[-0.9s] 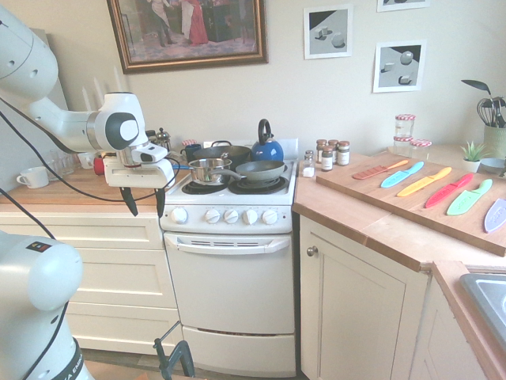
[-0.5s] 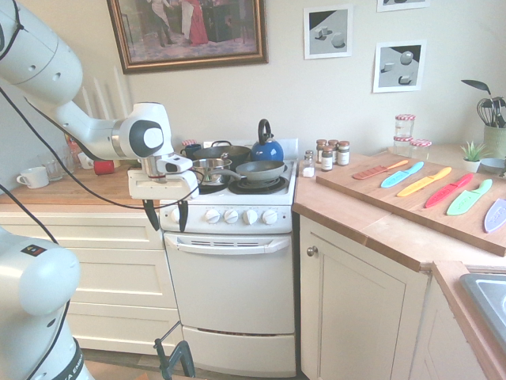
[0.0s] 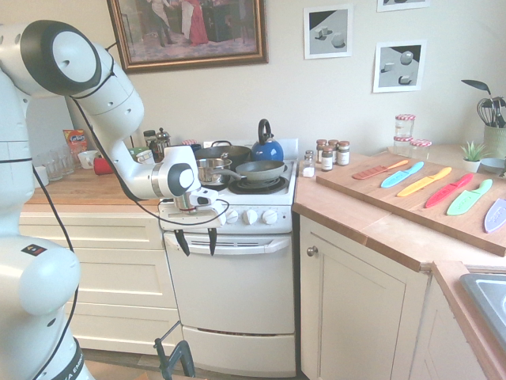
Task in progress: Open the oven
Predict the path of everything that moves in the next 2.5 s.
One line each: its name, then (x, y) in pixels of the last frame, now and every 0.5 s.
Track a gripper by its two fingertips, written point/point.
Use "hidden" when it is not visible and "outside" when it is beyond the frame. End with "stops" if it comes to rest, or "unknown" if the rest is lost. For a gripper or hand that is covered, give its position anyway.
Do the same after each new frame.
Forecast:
white oven door: (232, 284) (232, 284) (232, 284) (232, 286) (229, 294) (226, 302)
robot gripper: (188, 256)/(213, 256) (194, 243)/(216, 244) (196, 242)/(218, 243) (198, 251)/(221, 252) (202, 276)/(225, 278) (205, 302)/(230, 304)

